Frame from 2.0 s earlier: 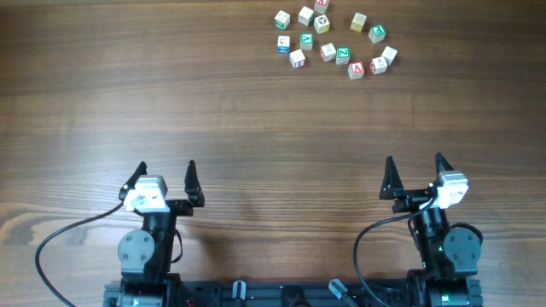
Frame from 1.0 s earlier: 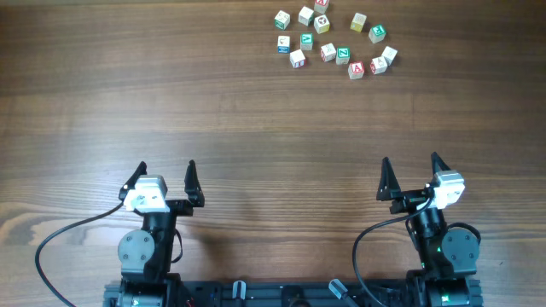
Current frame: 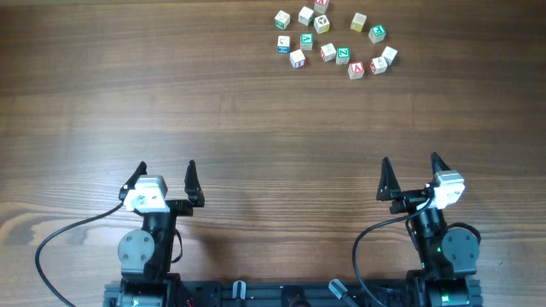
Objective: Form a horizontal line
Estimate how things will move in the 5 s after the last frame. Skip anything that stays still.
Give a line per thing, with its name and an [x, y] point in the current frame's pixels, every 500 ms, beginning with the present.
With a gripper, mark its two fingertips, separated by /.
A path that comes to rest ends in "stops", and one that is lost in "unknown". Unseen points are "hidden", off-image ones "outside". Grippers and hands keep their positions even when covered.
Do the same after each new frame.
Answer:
robot's left gripper: [145, 163]/[191, 162] [145, 163]/[191, 162] [145, 163]/[191, 162] [152, 162]/[196, 164] [156, 162]/[200, 165] [169, 129]/[213, 137] [197, 138]/[233, 145] [198, 104]/[233, 103] [189, 99]/[227, 96] [181, 54]/[222, 51] [207, 30]/[251, 27]

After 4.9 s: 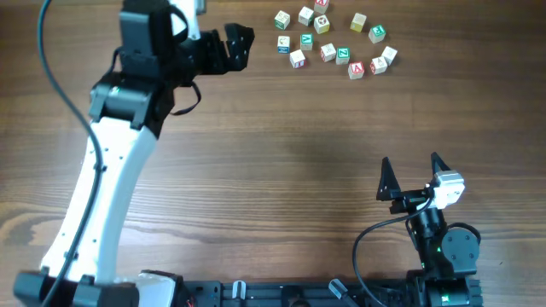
robot's left gripper: [208, 36]/[251, 33] [209, 15]/[252, 11] outside [259, 13]/[296, 12] [267, 40]/[300, 41] [267, 42]/[298, 44] [267, 43]/[288, 44] [262, 35]/[294, 38] [257, 27]/[289, 32] [267, 38]/[283, 42] [268, 40]/[278, 42]

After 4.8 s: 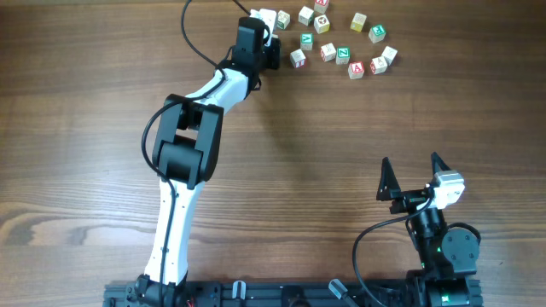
robot's left gripper: [269, 40]/[279, 42] [260, 17]/[274, 20] [261, 47]/[275, 48] [259, 37]/[275, 38] [248, 23]/[282, 23] [237, 29]/[270, 23] [245, 41]/[263, 37] [249, 41]/[256, 40] [242, 49]/[251, 48] [267, 96]/[275, 97] [269, 116]/[282, 117]

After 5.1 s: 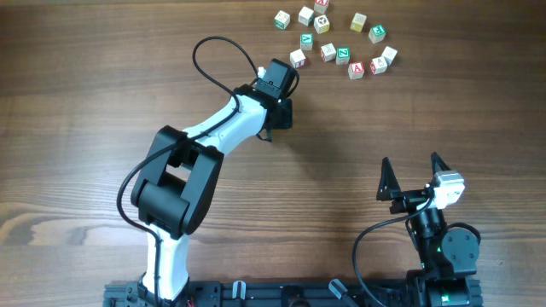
robot's left gripper: [269, 117]/[283, 117] [271, 118]/[289, 119] [271, 118]/[282, 118] [266, 117]/[285, 119] [252, 100]/[293, 103] [225, 109]/[273, 112] [187, 136]/[239, 133] [163, 146]/[218, 141] [137, 149]/[194, 138] [105, 173]/[163, 153] [88, 187]/[147, 164]

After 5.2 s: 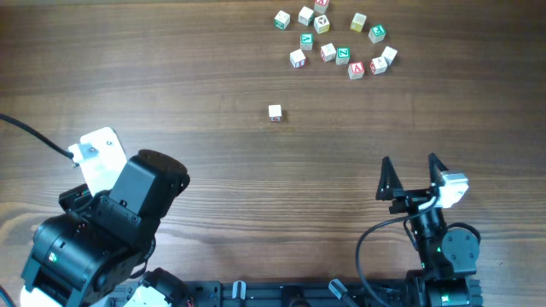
robot's left gripper: [89, 187]/[148, 164] [107, 192]/[164, 172] [112, 209]/[169, 191] stops
robot's right gripper: [387, 158]/[429, 155] [394, 150]/[399, 164] [370, 154]/[386, 159] [364, 120]/[395, 130] [349, 123]/[377, 135] [368, 114]/[403, 133] [362, 91]/[397, 110] [365, 66]/[403, 84] [360, 44]/[397, 61] [350, 27]/[388, 39] [327, 40]/[364, 44]

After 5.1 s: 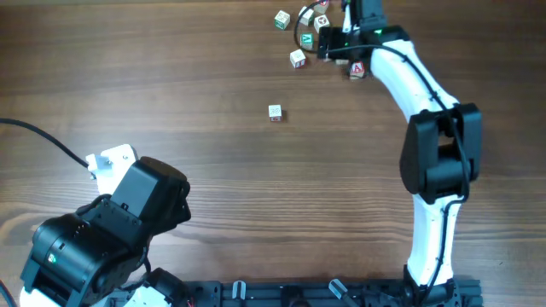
green Z block: [343, 56] hidden hidden hidden hidden hidden hidden hidden hidden [299, 112] [299, 112]
robot's right gripper: [322, 44]/[358, 45] [326, 56]/[357, 51] [329, 58]/[354, 52] [335, 56]/[350, 53] [341, 47]/[351, 46] [331, 55]/[341, 54] [296, 95]/[306, 95] [293, 116]/[303, 117] [291, 109]/[307, 110] [291, 104]/[309, 106] [322, 117]/[340, 117]

